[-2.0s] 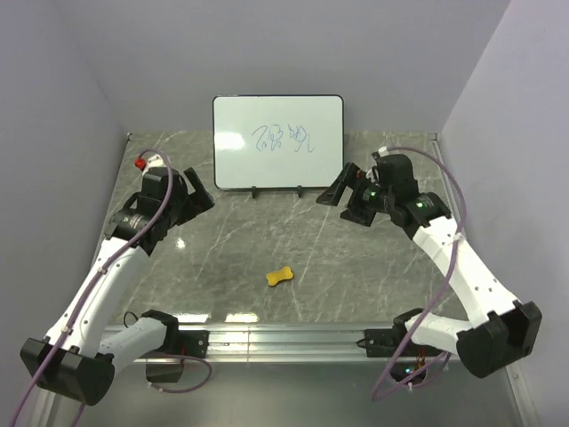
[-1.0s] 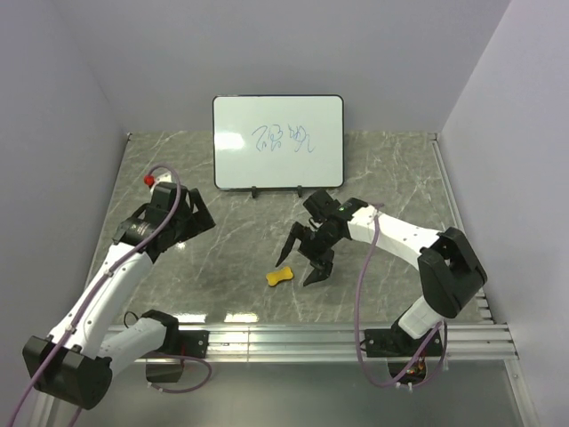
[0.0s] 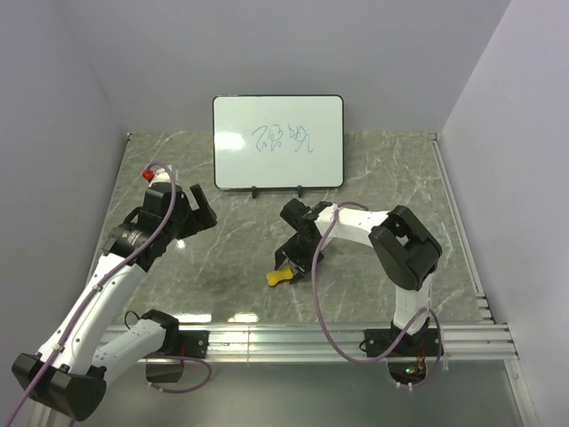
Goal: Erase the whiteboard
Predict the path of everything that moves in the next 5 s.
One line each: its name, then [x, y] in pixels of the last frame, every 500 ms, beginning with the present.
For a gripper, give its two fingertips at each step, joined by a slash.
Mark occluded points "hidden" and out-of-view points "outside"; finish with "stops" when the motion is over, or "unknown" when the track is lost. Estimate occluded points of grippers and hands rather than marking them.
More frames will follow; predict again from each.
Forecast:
yellow bone-shaped eraser: [279, 276] [275, 272] [314, 238] [328, 224] [326, 224] [325, 223] [326, 224] [329, 223] [342, 213] [352, 225] [353, 226]
robot's left gripper: [184, 225]/[214, 214] [186, 225]/[216, 214] [187, 228]/[218, 218] [189, 231]/[219, 220] [199, 212]/[229, 202] [202, 211]/[232, 201] [203, 206]/[234, 197] [197, 190]/[226, 180] [196, 149]/[217, 140] [201, 142]/[211, 132] [225, 142]/[228, 138]
robot's right gripper: [277, 270]/[291, 282] [277, 267]/[287, 274] [329, 228]/[340, 231] [321, 216]/[341, 216] [317, 223]/[335, 225] [314, 228]/[331, 230] [320, 224]/[330, 226] [332, 228]/[332, 228] [338, 211]/[342, 211] [350, 225]/[355, 226] [350, 224]/[356, 226]

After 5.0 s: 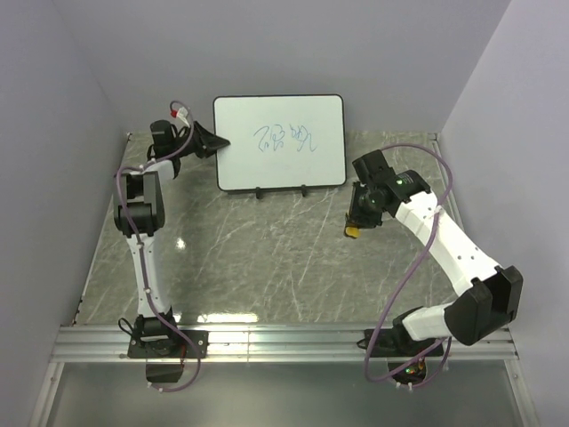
yellow bone-shaped eraser: [353, 226] [334, 192] [293, 161] [252, 160] [284, 191] [261, 161] [282, 173] [285, 183] [276, 150] [298, 160] [285, 128]
black-framed whiteboard: [280, 142] [283, 151] [283, 161] [282, 165] [282, 166] [282, 165] [282, 166] [282, 165] stops
robot's left gripper: [227, 145]/[229, 142] [239, 170]/[240, 169] [252, 193]/[254, 192] [252, 202]/[255, 201] [251, 211]/[254, 209] stops
robot's right gripper: [350, 224]/[356, 225] [333, 187]/[339, 188] [289, 162]/[293, 164] [243, 151]/[247, 153] [281, 193]/[286, 194] [258, 159]/[263, 161] [280, 174]/[284, 176] [277, 174]/[282, 177] [278, 157]/[283, 160] [299, 170]/[303, 172] [281, 126]/[284, 130]

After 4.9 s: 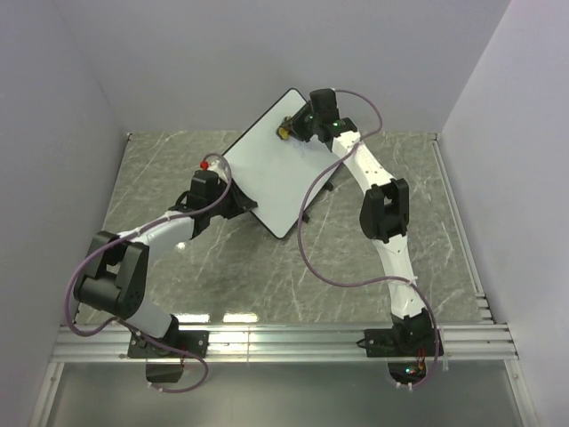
yellow bone-shaped eraser: [284, 128] [287, 127] [306, 145] [300, 130] [307, 137] [320, 145] [319, 145] [320, 160] [317, 163] [306, 143] [284, 120]
robot's left gripper: [252, 209]/[256, 207] [254, 207]/[258, 205] [254, 207]/[258, 205] [261, 208]/[266, 207] [261, 256]/[262, 256] [243, 262]/[247, 262] [220, 219]/[245, 213] [236, 201]/[250, 192] [260, 181]/[263, 179] [256, 187]/[257, 187] [250, 192]/[251, 192]
robot's right gripper: [282, 128]/[285, 131] [287, 128]/[290, 131] [314, 161]/[318, 164] [289, 113]/[292, 117] [310, 141]/[314, 144] [324, 150]/[328, 153] [316, 143]/[319, 146] [318, 160]/[322, 163] [315, 162]/[319, 165] [304, 143]/[307, 146] [280, 120]/[283, 123]

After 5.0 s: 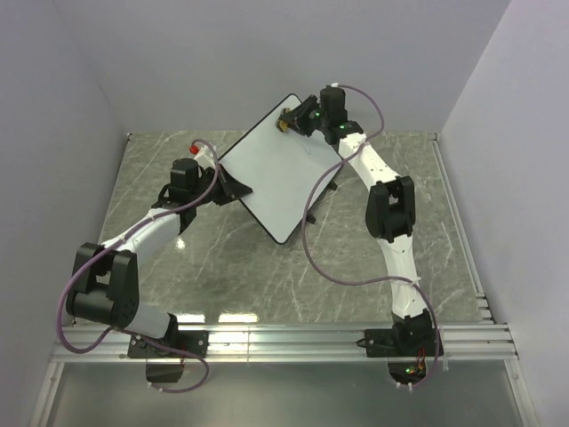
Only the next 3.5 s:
yellow bone-shaped eraser: [284, 120] [300, 138] [329, 165] [335, 170] [361, 202] [361, 224] stops
robot's left gripper: [250, 192]/[251, 192] [250, 192]/[250, 192] [250, 192]/[251, 191] [251, 190]/[252, 189] [231, 207]/[245, 202] [214, 206]/[237, 200] [201, 197]/[224, 189] [192, 191]/[214, 181]
robot's right gripper: [280, 120]/[283, 123] [299, 137]/[302, 141] [328, 166]/[332, 169] [321, 162]/[325, 165] [363, 208]/[368, 211] [358, 222]/[378, 232] [352, 207]/[372, 219] [355, 127]/[371, 142]

